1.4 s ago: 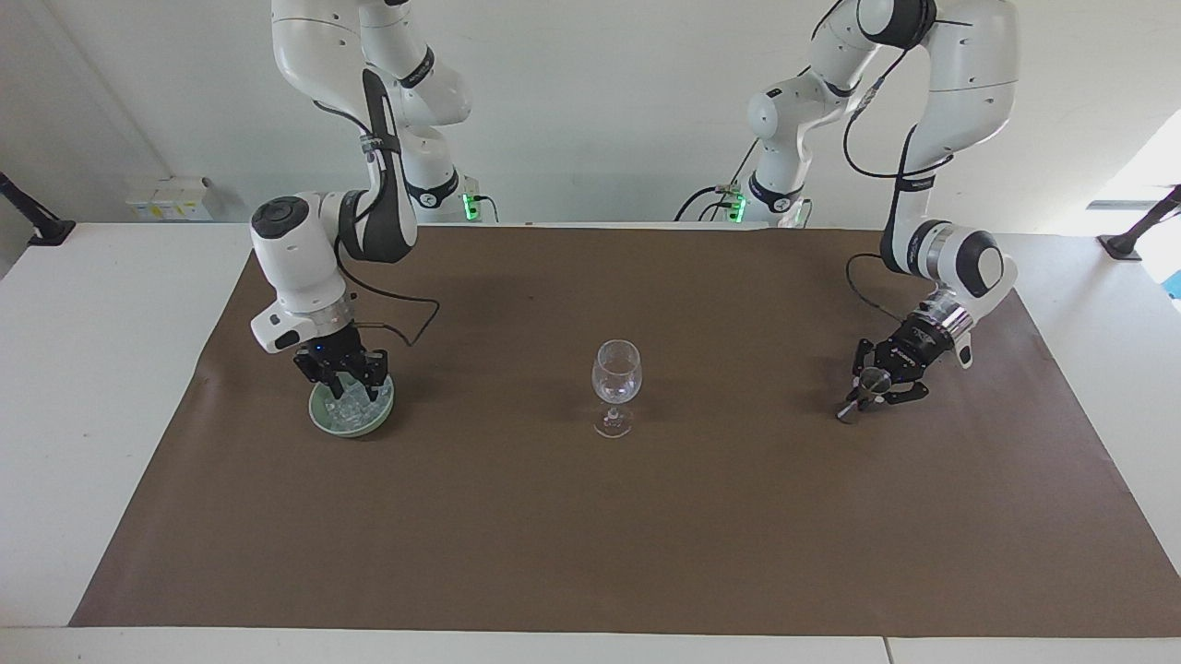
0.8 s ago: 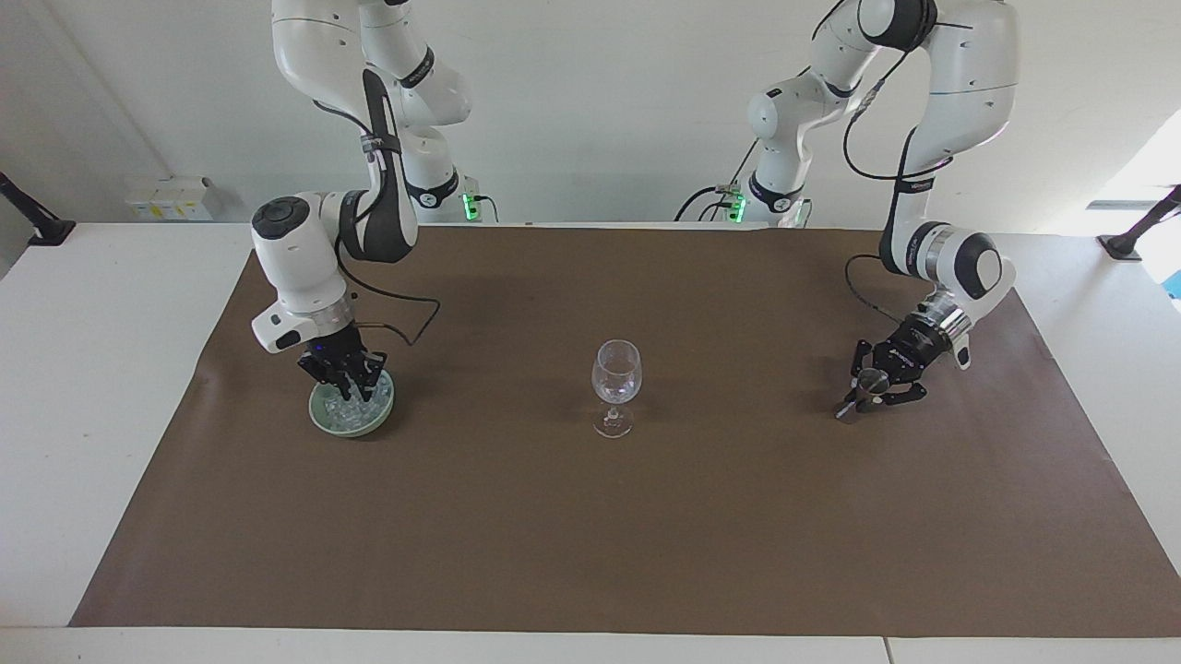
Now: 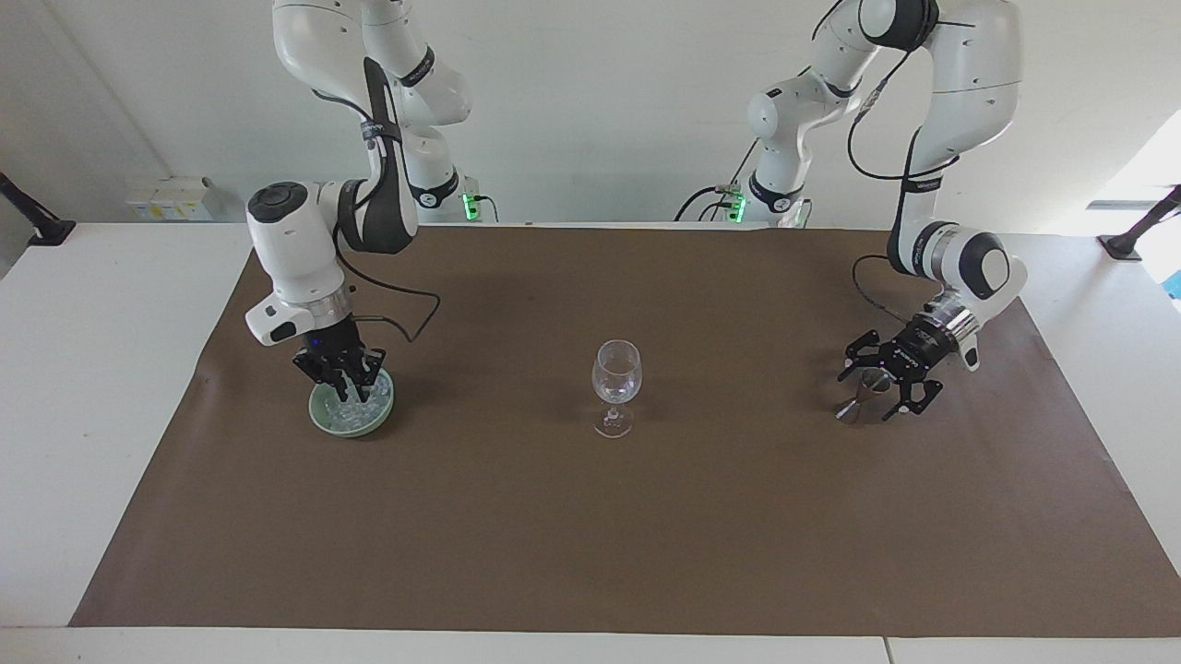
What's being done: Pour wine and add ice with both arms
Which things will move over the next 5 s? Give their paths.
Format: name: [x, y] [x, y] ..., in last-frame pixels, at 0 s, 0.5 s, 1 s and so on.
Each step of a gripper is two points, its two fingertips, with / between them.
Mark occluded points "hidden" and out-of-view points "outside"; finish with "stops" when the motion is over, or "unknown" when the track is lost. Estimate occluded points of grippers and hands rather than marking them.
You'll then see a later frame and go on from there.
clear ice cube: [352, 397] [365, 390] [520, 360] [595, 337] [606, 333] [609, 341] [614, 350] [615, 358] [616, 385] stops
robot's left gripper: [889, 415]/[850, 379] [904, 399]/[878, 363] [919, 378]/[913, 345] [940, 363]/[949, 340] [951, 337]/[978, 323] [922, 301]/[970, 296] [904, 269]/[962, 267] [925, 224]/[988, 225] [904, 219]/[968, 222] stops
robot's right gripper: [343, 395]/[361, 396] [409, 386]/[426, 386] [514, 362]/[531, 362] [596, 333]/[613, 331] [596, 342]/[613, 341] [601, 356]/[618, 355] [607, 353]/[624, 352] [603, 352]/[627, 351] [598, 353]/[628, 352] [548, 350]/[593, 349] [432, 314]/[489, 314]

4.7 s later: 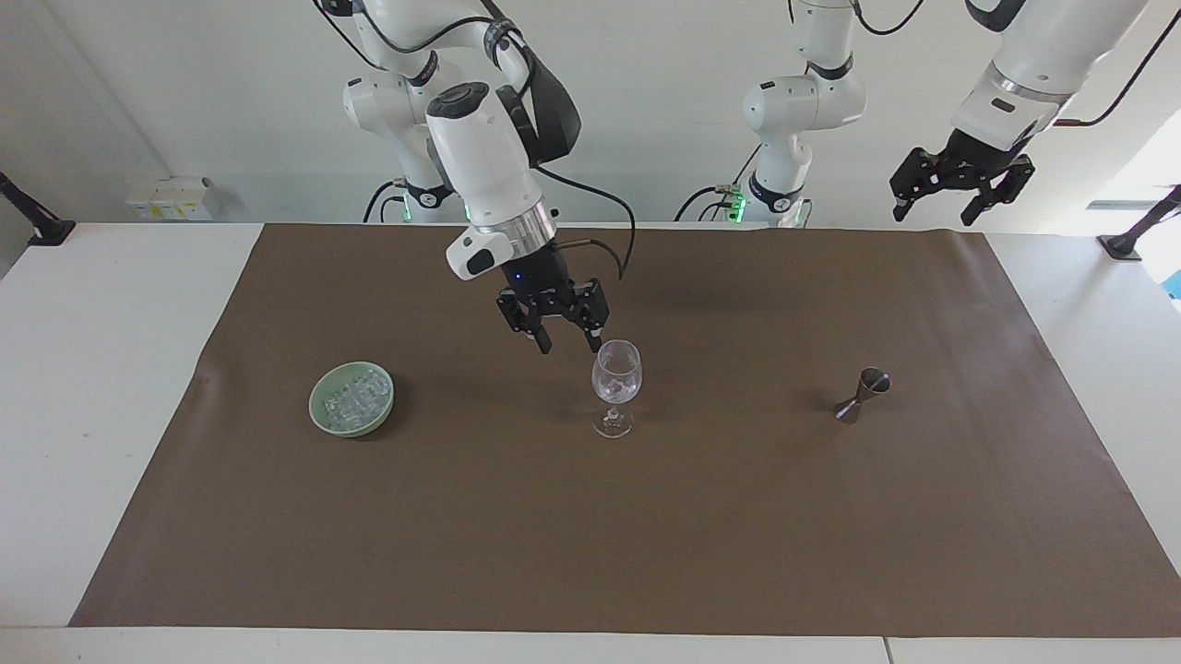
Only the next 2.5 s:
robot's right gripper: [507, 348]/[554, 348] [409, 289]/[466, 291] [354, 263]/[417, 267] [325, 242]/[391, 247] [316, 251]/[383, 253] [325, 249]/[392, 250]

